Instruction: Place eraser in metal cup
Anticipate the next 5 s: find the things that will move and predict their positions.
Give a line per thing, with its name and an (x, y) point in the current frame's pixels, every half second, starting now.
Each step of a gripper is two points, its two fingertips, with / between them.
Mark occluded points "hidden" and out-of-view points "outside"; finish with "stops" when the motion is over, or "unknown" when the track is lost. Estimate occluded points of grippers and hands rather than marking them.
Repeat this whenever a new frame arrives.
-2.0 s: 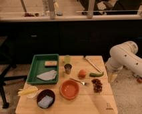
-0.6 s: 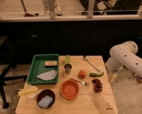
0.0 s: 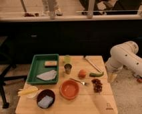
robot's right gripper: (109, 82)/(105, 66) (98, 81)/(95, 65) (89, 79)/(87, 63) (82, 77)/(81, 62) (82, 77)/(81, 62) (79, 76)/(78, 61) (68, 75)/(68, 61) (60, 75)/(59, 60) (54, 73)/(53, 60) (54, 72)/(52, 59) (54, 72)/(52, 59)

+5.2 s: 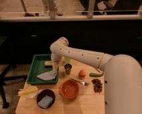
wooden block eraser: (51, 64) (51, 64) (51, 64) (51, 64) (51, 64) (51, 64) (51, 64) (51, 64) (50, 64) (47, 65) (45, 64)
robot's right gripper: (54, 71)/(52, 58) (53, 69)/(52, 57) (53, 68)/(52, 56) (53, 68)/(53, 57) (54, 68)/(54, 58) (53, 69)/(53, 58) (54, 69)/(53, 59) (54, 69)/(54, 60) (53, 67)/(52, 63) (50, 64)/(49, 63) (47, 62)/(47, 62)

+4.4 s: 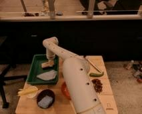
wooden block eraser: (48, 65) (45, 64) (45, 62) (46, 60) (48, 59) (50, 59) (50, 59) (54, 58) (55, 58) (58, 59) (61, 61)
robot's right gripper: (50, 64)/(50, 64) (47, 62)/(47, 62) (47, 60)/(47, 60) (50, 58)/(50, 58) (52, 58)/(52, 57) (53, 58)/(53, 57) (52, 58)/(52, 57) (57, 57)/(57, 56) (60, 57)/(60, 57) (61, 59)/(61, 59) (65, 62)/(65, 61)

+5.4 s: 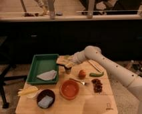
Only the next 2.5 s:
wooden block eraser: (63, 62) (64, 63) (65, 63) (65, 64) stops
robot's right gripper: (67, 63)/(67, 62) (67, 63)/(67, 62) (68, 63)/(68, 63) (69, 64)/(69, 63) (69, 66)/(70, 62) (68, 69)/(71, 59)

